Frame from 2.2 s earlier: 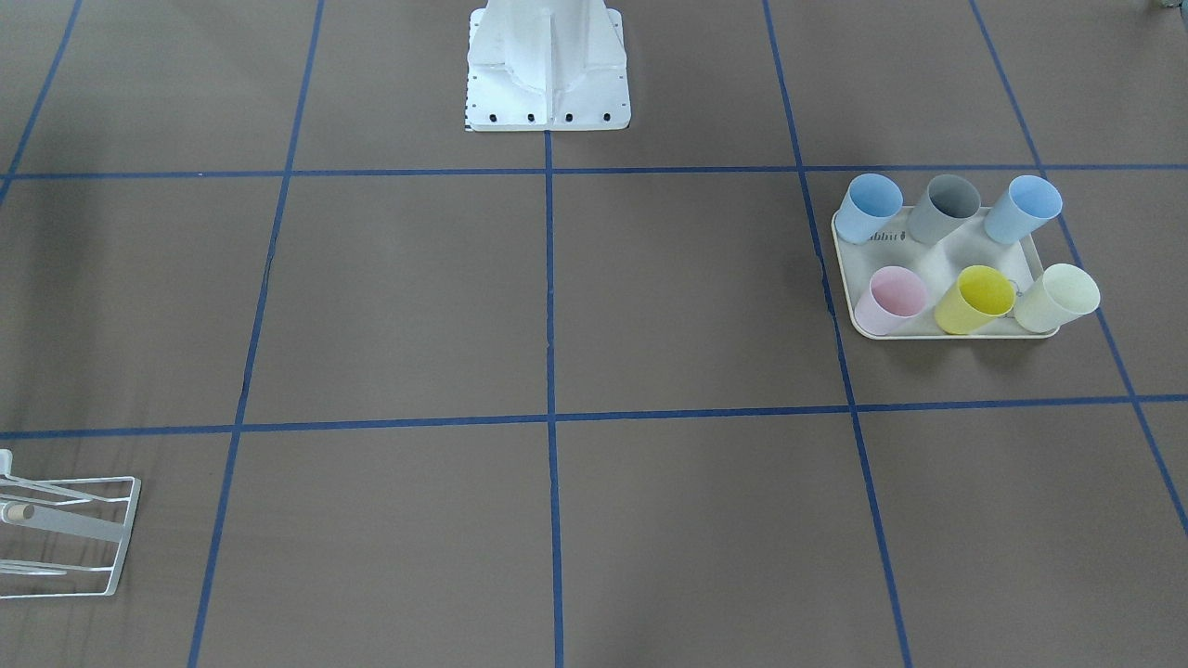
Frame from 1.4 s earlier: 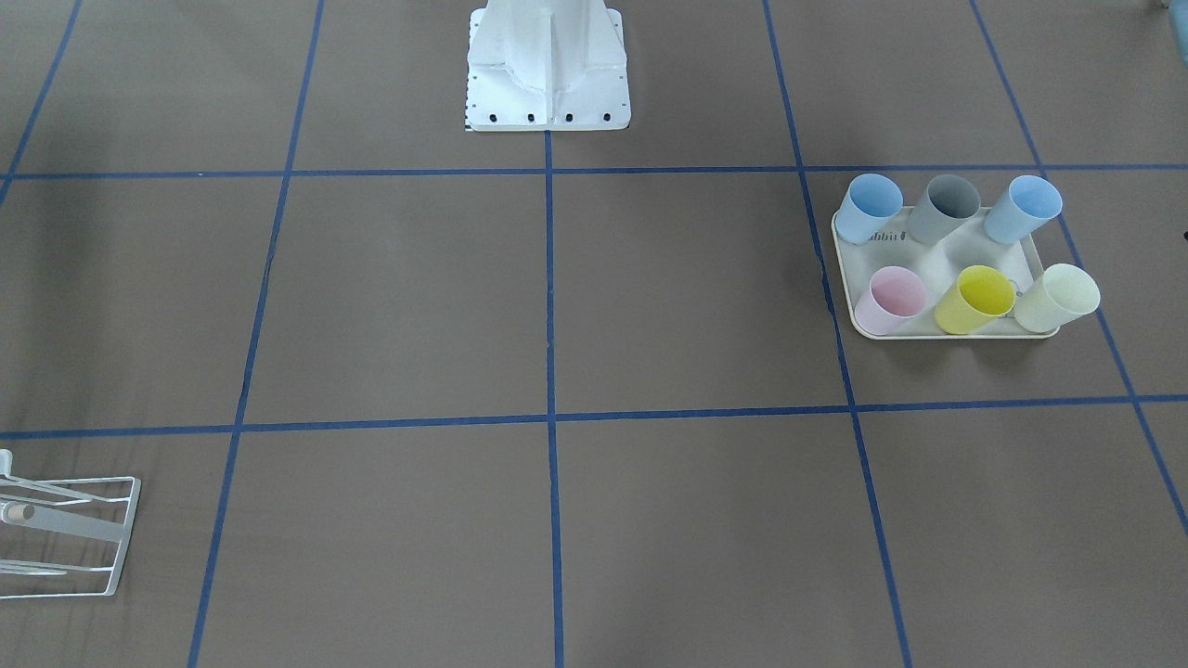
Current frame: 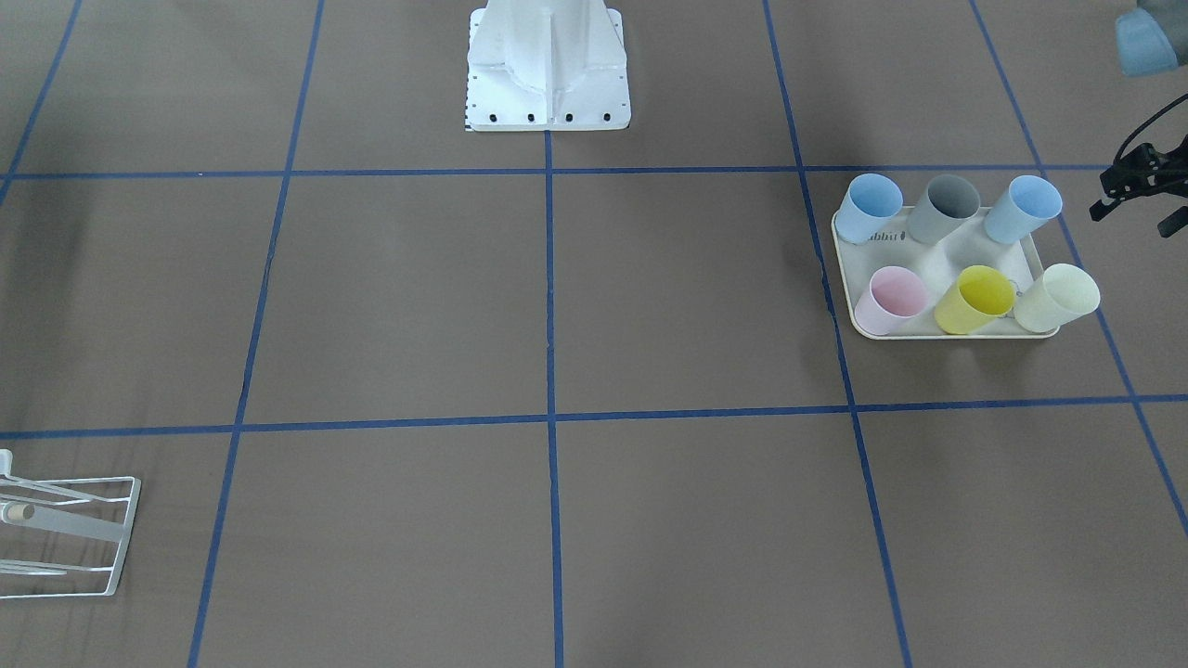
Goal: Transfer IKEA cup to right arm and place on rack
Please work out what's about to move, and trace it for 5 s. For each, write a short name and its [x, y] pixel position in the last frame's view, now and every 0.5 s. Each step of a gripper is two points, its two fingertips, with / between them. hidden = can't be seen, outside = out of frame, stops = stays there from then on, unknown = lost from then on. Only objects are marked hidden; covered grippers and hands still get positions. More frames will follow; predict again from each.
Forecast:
light blue cup: [1023, 210] [1023, 210] [1023, 210] [1023, 209] [1023, 207] [1023, 205] [1062, 213] [956, 210] [845, 207] [738, 220] [677, 214]
robot's left gripper: [1157, 233]/[1094, 217] [1093, 219]/[1037, 206] [1090, 210]/[1036, 196] [1074, 211]/[1027, 198] [1047, 210]/[1021, 202] [1037, 207]/[1035, 207] [1084, 214]/[1082, 213] [1045, 235]/[1043, 235] [893, 204]/[891, 203] [732, 235]/[731, 234] [678, 225]/[678, 224]
robot's right gripper: outside outside outside outside outside outside outside [41, 331]/outside [275, 297]/[210, 308] [459, 239]/[411, 261] [509, 171]/[491, 200]

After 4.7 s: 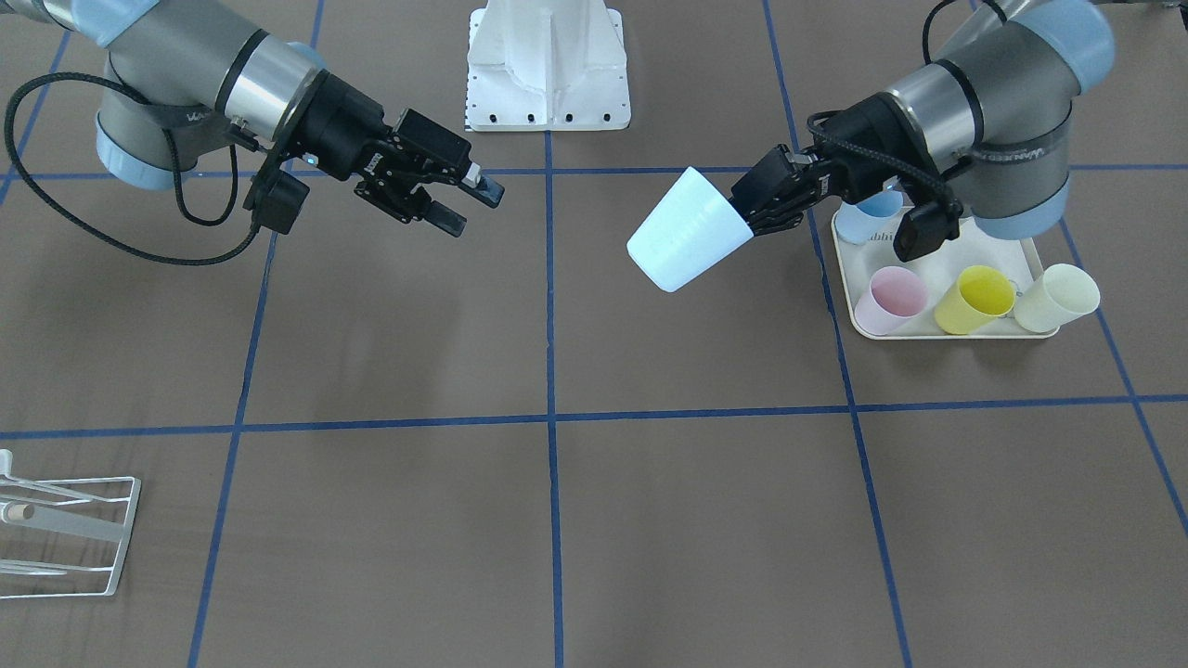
light blue cup: [689, 230] [663, 201] [614, 178] [570, 158] [559, 158] [547, 158] [515, 173] [425, 231] [335, 289] [148, 351] [3, 402]
robot's left gripper: [696, 239]/[695, 238] [651, 209]/[652, 208] [602, 183]/[603, 182] [565, 165]/[565, 164] [545, 162]/[546, 161] [533, 168]/[533, 168] [532, 170]/[533, 167] [548, 185]/[553, 163] [583, 224]/[586, 200] [595, 236]/[598, 213] [597, 240]/[599, 219]
robot's right gripper: [499, 202]/[464, 229] [517, 160]/[512, 185] [518, 167]/[522, 186] [515, 181]/[519, 203] [518, 178]/[520, 203] [521, 174]/[523, 199] [528, 181]/[529, 199] [500, 198]/[503, 214] [317, 311]/[325, 320] [103, 401]/[77, 407] outside

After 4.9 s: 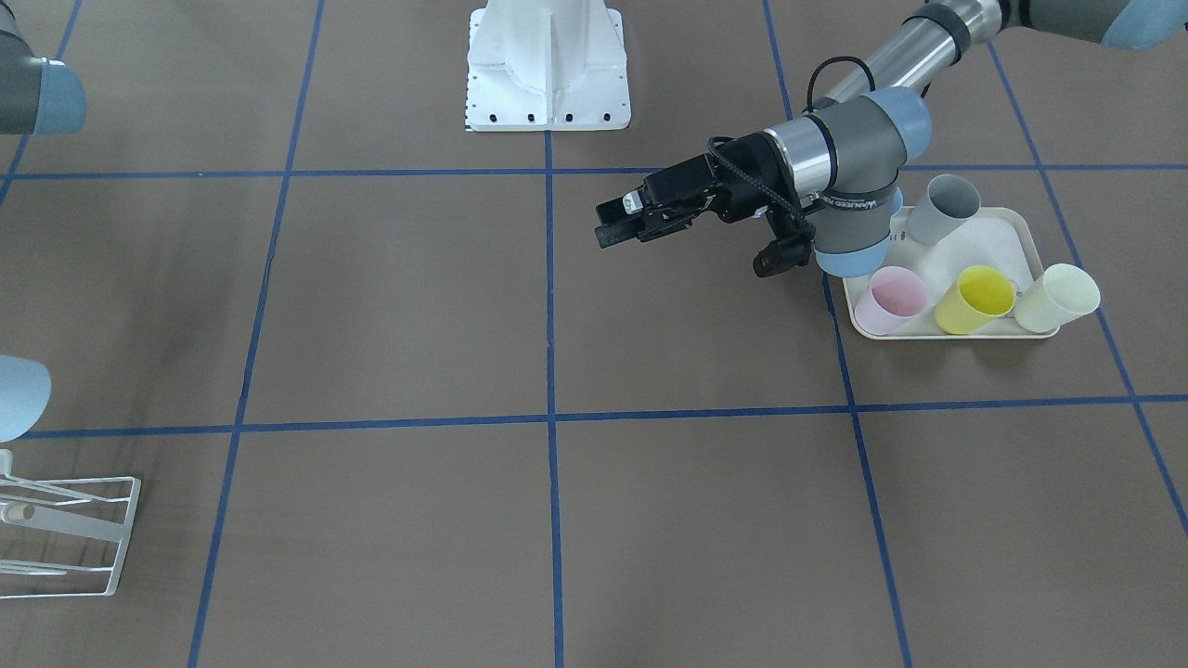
light blue cup: [4, 397] [2, 419] [1, 440] [9, 457] [29, 468] [40, 474] stops
robot's left gripper: [596, 239]/[598, 219] [598, 242]/[600, 221] [598, 242]/[600, 221] [599, 242]/[601, 221] [598, 242]/[601, 221] [608, 245]/[610, 223] [757, 296]/[757, 264] [1060, 375]/[1032, 345] outside outside/[1150, 338] [1169, 303]/[1119, 301]
robot's right gripper: outside outside outside outside outside [19, 471]/outside [101, 411]/[45, 420] [197, 341]/[152, 355] [249, 330]/[204, 345] [266, 321]/[220, 338] [280, 314]/[234, 332]

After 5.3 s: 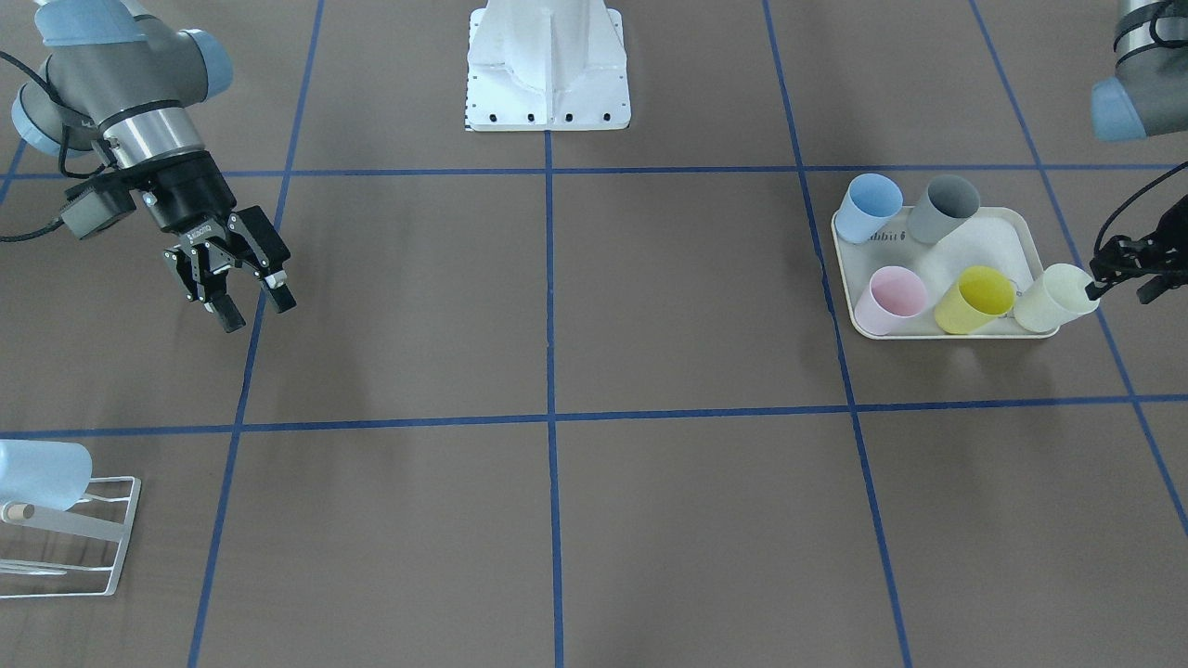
cream white cup: [1056, 297] [1077, 288] [1098, 280] [1124, 262] [1099, 237] [912, 227] [725, 217] [642, 157] [622, 133] [601, 108] [598, 98]
robot's left gripper: [1141, 299]/[1093, 295] [1101, 297]/[1058, 293] [1080, 293]/[1077, 293] [1179, 260]/[1176, 260] [1131, 241]/[1129, 241] [800, 231]/[798, 230] [725, 232]/[724, 231] [643, 169]/[643, 168] [618, 140]/[617, 139] [606, 122]/[605, 121] [603, 113]/[603, 111]
robot's right gripper: [287, 313]/[240, 331] [302, 308]/[254, 326] [305, 306]/[257, 325] [316, 302]/[272, 320] [389, 274]/[357, 292] [488, 190]/[473, 213] [547, 100]/[552, 125] [575, 91]/[582, 120] [570, 100]/[578, 129] stops

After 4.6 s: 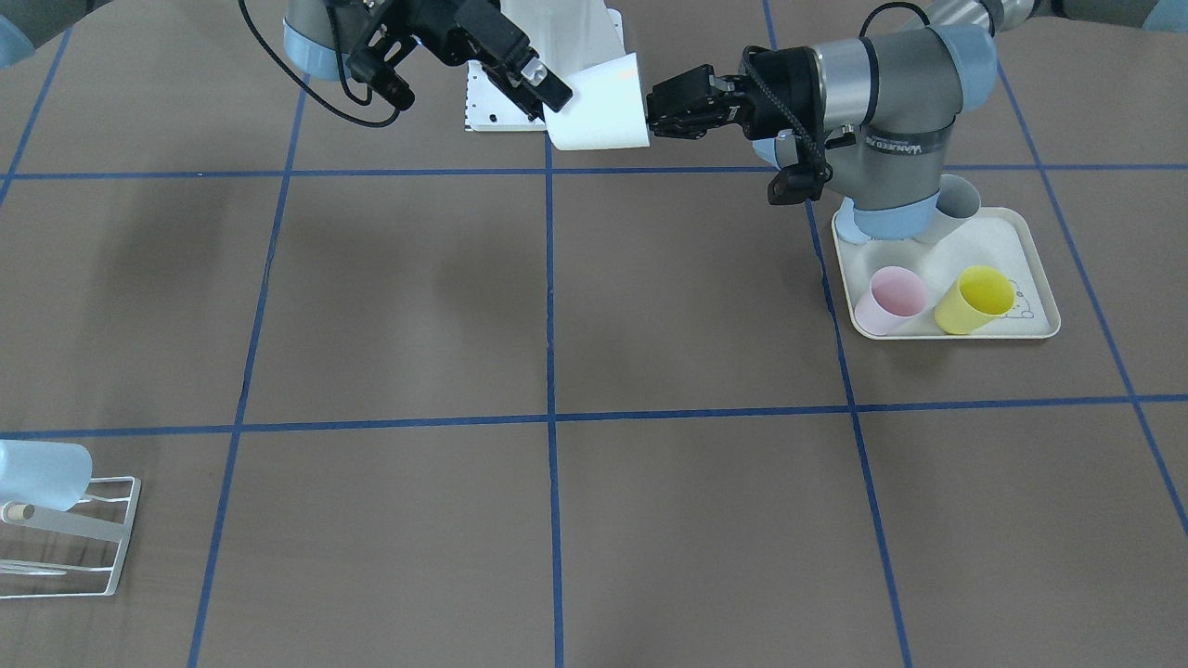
cream white cup: [598, 104] [598, 96] [566, 109] [451, 174] [336, 238] hidden hidden hidden hidden hidden hidden
robot's left gripper: [605, 121]/[605, 120] [603, 112]/[603, 111] [602, 105]/[602, 101] [616, 115]/[614, 86] [626, 142]/[623, 110] [629, 181]/[623, 149] [630, 193]/[621, 161] stops
robot's right gripper: [568, 105]/[576, 134] [568, 110]/[575, 137] [576, 119]/[580, 138] [539, 133]/[544, 153] [339, 239]/[343, 255] [70, 322]/[45, 330] outside outside outside outside outside

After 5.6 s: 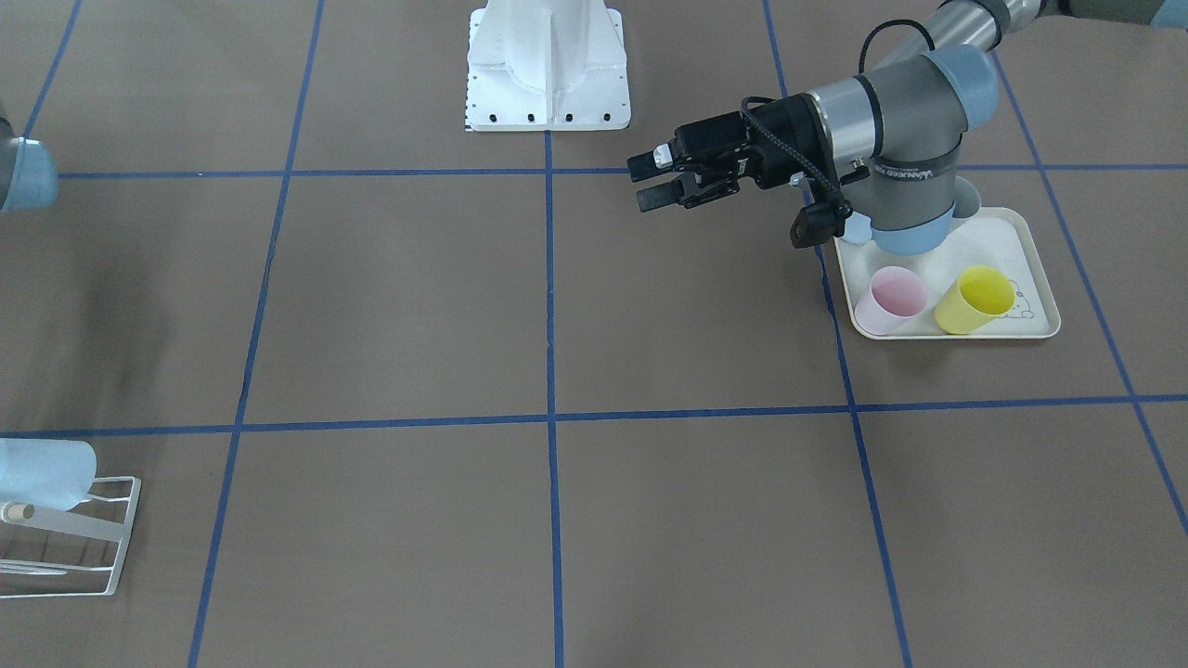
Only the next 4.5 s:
yellow cup: [975, 299] [975, 299] [975, 299] [975, 299] [975, 299] [975, 299] [975, 299] [973, 294] [1001, 274] [1057, 245]
robot's left gripper: [637, 204]/[628, 173] [737, 258]/[728, 225] [973, 328]/[940, 296] [1108, 336]/[1046, 324] [1068, 297]/[1012, 286] [1056, 292]/[1001, 281] [1035, 298]/[983, 288] [1003, 302]/[976, 296] [1048, 286]/[1046, 285] [1095, 252]/[1093, 251]
robot's right gripper: outside outside [16, 413]/outside [31, 393]/outside [37, 388]/outside [37, 387]/outside [38, 386]/outside [41, 386]/outside [42, 386]/outside [86, 368]/[22, 376]

